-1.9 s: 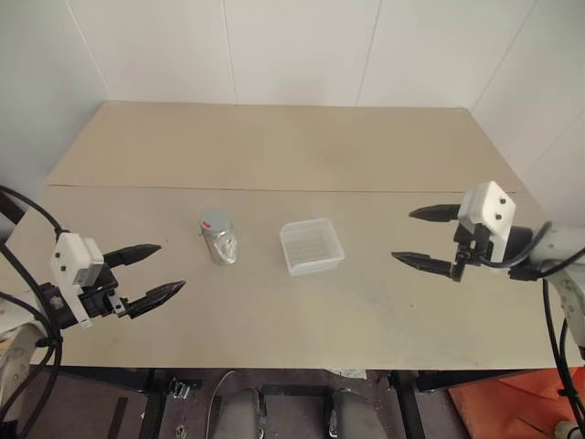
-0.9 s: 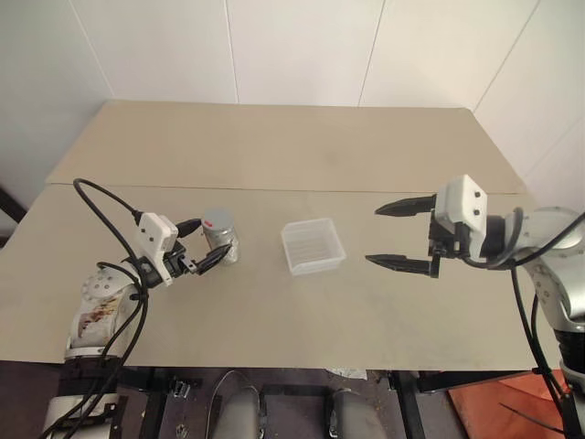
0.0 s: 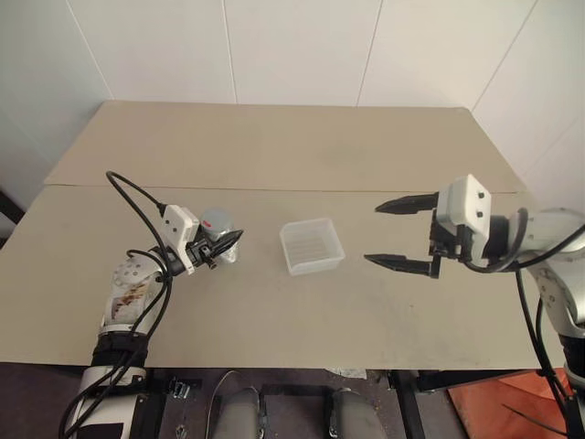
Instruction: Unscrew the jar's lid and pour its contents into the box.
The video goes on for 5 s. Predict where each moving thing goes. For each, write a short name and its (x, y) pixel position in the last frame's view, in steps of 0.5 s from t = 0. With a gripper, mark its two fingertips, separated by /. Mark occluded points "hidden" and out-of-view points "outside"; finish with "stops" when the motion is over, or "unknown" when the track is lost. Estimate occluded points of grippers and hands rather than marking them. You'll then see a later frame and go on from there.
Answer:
silver jar: (221, 239) (248, 228) (271, 222) (270, 223) (257, 229) (250, 224) (258, 216) (256, 215) (242, 214) (255, 218) (260, 218)
grey lid with red mark: (217, 219) (244, 204) (269, 194) (269, 195) (256, 201) (248, 194) (255, 187) (254, 186) (239, 186) (252, 190) (257, 189)
left gripper: (215, 219)/(243, 230) (259, 209)/(273, 227) (293, 205)/(297, 227) (293, 206)/(296, 228) (286, 213)/(284, 241) (282, 207)/(278, 234) (286, 198)/(285, 223) (282, 195)/(283, 221) (269, 194)/(272, 218) (281, 197)/(283, 222) (285, 197)/(288, 222)
right gripper: (375, 209)/(364, 256) (315, 186)/(296, 225) (271, 169)/(247, 202) (262, 178)/(248, 204) (239, 184)/(247, 217) (273, 149)/(273, 188) (257, 149)/(238, 191) (257, 156)/(235, 193) (288, 152)/(265, 188) (264, 149)/(241, 189) (252, 154)/(231, 196)

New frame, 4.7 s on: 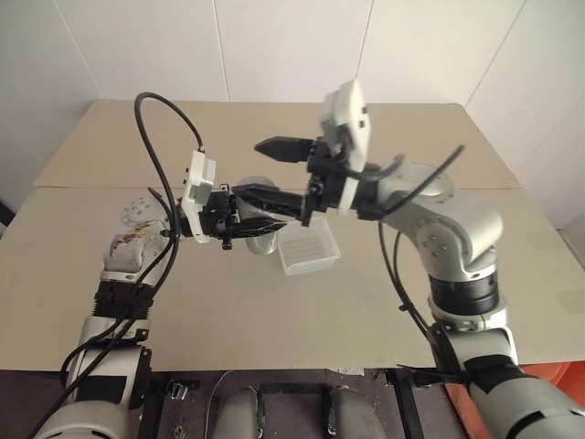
silver jar: (260, 219) (258, 217) (254, 217) (249, 217) (249, 218) (245, 219) (243, 220) (245, 220) (246, 221) (247, 224) (245, 212)
grey lid with red mark: (257, 191) (255, 189) (250, 188) (244, 187) (245, 188) (241, 190) (239, 190) (240, 190) (241, 190) (273, 179) (384, 234)
left gripper: (285, 198)/(287, 223) (283, 197)/(286, 221) (278, 196)/(282, 220) (272, 195)/(278, 219) (274, 196)/(278, 221) (271, 196)/(275, 222) (270, 197)/(274, 222) (271, 199)/(275, 224) (273, 201)/(277, 225) (273, 205)/(277, 229) (266, 192)/(274, 214)
right gripper: (254, 147)/(231, 189) (256, 153)/(236, 196) (268, 153)/(249, 195) (280, 153)/(262, 194) (268, 160)/(251, 201) (275, 161)/(258, 199) (277, 164)/(260, 199) (261, 167)/(246, 200) (244, 171)/(231, 201) (263, 166)/(252, 188) (379, 225)/(365, 233)

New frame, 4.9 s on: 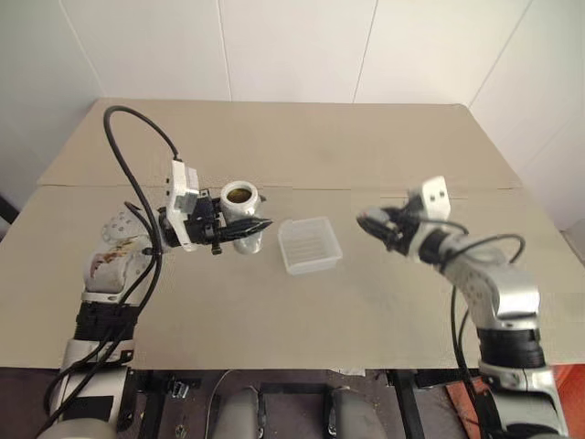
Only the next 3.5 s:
silver jar: (243, 218) (273, 194) (309, 172) (314, 192) (276, 180) (253, 212) (255, 239) (251, 240)
grey lid with red mark: (377, 219) (391, 245) (400, 258) (402, 261) (402, 261) (402, 261) hidden hidden
left gripper: (266, 198)/(272, 221) (294, 181)/(303, 196) (329, 168)/(340, 174) (331, 192)/(342, 197) (273, 160)/(292, 172) (239, 196)/(273, 207) (237, 224)/(270, 239) (226, 228)/(255, 252)
right gripper: (370, 211)/(356, 219) (366, 220)/(352, 236) (349, 214)/(335, 240) (344, 210)/(328, 236) (344, 212)/(327, 238) (347, 210)/(328, 236) (353, 215)/(333, 242) (356, 219)/(337, 248)

